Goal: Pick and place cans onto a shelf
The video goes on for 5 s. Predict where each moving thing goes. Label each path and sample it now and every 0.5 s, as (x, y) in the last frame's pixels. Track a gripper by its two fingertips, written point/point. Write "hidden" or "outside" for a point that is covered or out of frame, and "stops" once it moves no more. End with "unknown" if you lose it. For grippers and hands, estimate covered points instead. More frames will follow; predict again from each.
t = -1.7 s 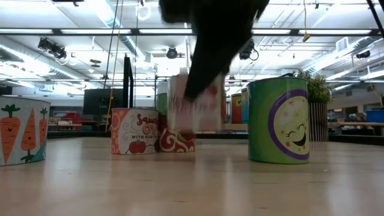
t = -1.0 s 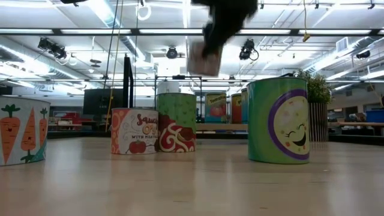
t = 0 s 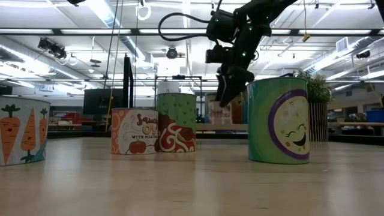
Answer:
diced tomatoes can: (220, 113) (221, 113) (221, 113) (221, 113) (221, 113) (221, 113) (221, 113) (221, 113) (221, 113) (221, 113) (235, 113)
robot's left gripper: outside outside outside outside outside outside (129, 22)/outside (136, 46)/(142, 22) (93, 10)/outside outside outside
robot's right gripper: (221, 106)/(217, 102) (232, 109)/(226, 101) (244, 100)/(235, 91) (247, 92)/(235, 83) (250, 92)/(237, 81) (240, 71)/(233, 63) (233, 17)/(227, 35) (243, 57)/(235, 67) (210, 95)/(207, 94) (201, 108)/(200, 105) (219, 114)/(217, 111)

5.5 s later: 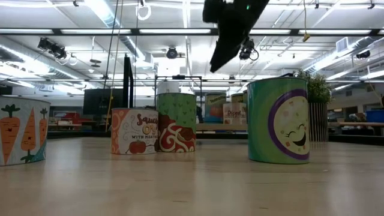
green and red spaghetti can: (176, 122) (176, 122) (176, 122) (176, 117) (178, 92) (181, 66) (185, 84) (191, 106) (195, 108) stops
robot's left gripper: outside outside (106, 6)/outside (92, 4)/outside (91, 3)/outside (91, 3)/outside (94, 3)/outside (95, 2)/outside (97, 1)/outside outside outside
robot's right gripper: (211, 66)/(211, 72) (216, 39)/(212, 58) (179, 28)/(180, 54) (157, 65)/(160, 79) (175, 115)/(174, 116) (181, 74)/(178, 79) (183, 81)/(190, 84) (184, 101)/(190, 100) (185, 101)/(191, 95) (178, 82)/(186, 76) (188, 93)/(186, 84)

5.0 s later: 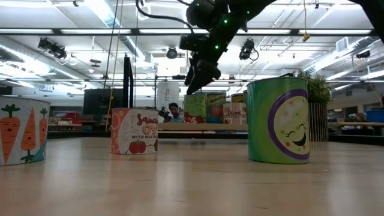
orange and white Saucy O's can: (134, 131) (134, 131) (134, 131) (134, 131) (134, 131) (136, 131) (171, 132) (171, 132) (171, 132) (171, 132) (181, 126)
robot's left gripper: outside outside outside (77, 35)/(75, 15) (69, 90)/(70, 79) (108, 120)/(116, 115) (134, 117)/(143, 109) (110, 65)/(115, 50) outside outside outside
robot's right gripper: (188, 93)/(186, 84) (189, 100)/(190, 89) (174, 70)/(179, 68) (190, 67)/(190, 78) (161, 45)/(161, 65) (172, 83)/(177, 93) (212, 103)/(203, 110) (199, 94)/(191, 102) (155, 75)/(155, 84) (163, 130)/(159, 123) (176, 101)/(175, 102)

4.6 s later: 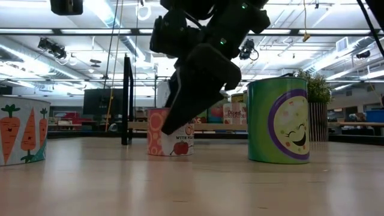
orange and white Saucy O's can: (171, 132) (184, 124) (197, 117) (210, 109) (211, 112) stops
green smiley face can: (278, 120) (278, 120) (278, 120) (278, 120) (278, 120) (278, 120) (278, 120) (278, 120) (278, 120) (275, 121) (210, 73)
robot's right gripper: (166, 132)/(162, 125) (178, 86)/(178, 89) (186, 86)/(191, 89) (203, 107)/(208, 107) (210, 104)/(210, 99) (206, 84)/(208, 82) (196, 49)/(199, 58) (230, 20)/(214, 52) (274, 90)/(237, 98) (294, 129)/(261, 126) (212, 72)/(208, 79)

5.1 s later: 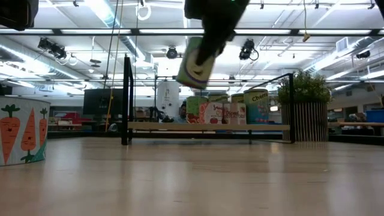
green smiley face can: (197, 63) (178, 78) (183, 106) (183, 106) (181, 106) stops
white carrot can: (16, 131) (16, 131) (16, 131) (16, 131) (60, 131) (117, 131) (146, 131) (169, 131) stops
robot's left gripper: outside outside outside outside outside (28, 153)/(41, 145) (83, 120)/(89, 96) (57, 50)/(59, 22) (70, 17)/outside (83, 11)/outside (83, 12)/outside
robot's right gripper: (200, 65)/(198, 72) (174, 75)/(178, 79) (180, 107)/(185, 107) (191, 105)/(195, 103) (184, 59)/(189, 62) (183, 20)/(185, 37) (184, 26)/(184, 45) (171, 86)/(174, 93) (152, 85)/(160, 91) (153, 110)/(161, 111) (155, 112)/(163, 112)

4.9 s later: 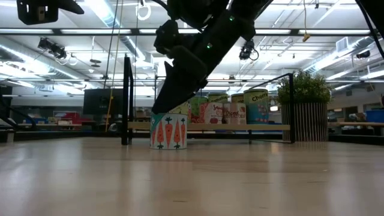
white carrot can: (169, 131) (169, 131) (167, 131) (149, 89) (150, 101) (149, 107) (150, 109) stops
robot's left gripper: (83, 12)/outside (83, 12)/outside (81, 12)/outside (78, 12)/outside (80, 11)/outside (80, 10)/outside (82, 10)/outside (84, 10)/outside (84, 11)/outside outside outside
robot's right gripper: (154, 112)/(163, 112) (164, 125)/(170, 122) (161, 122)/(166, 121) (143, 79)/(150, 81) (144, 98)/(149, 94) (144, 99)/(149, 94) (150, 101)/(156, 90) (153, 92)/(161, 80) (174, 34)/(185, 38) (221, 24)/(228, 44) (257, 6)/(258, 38)

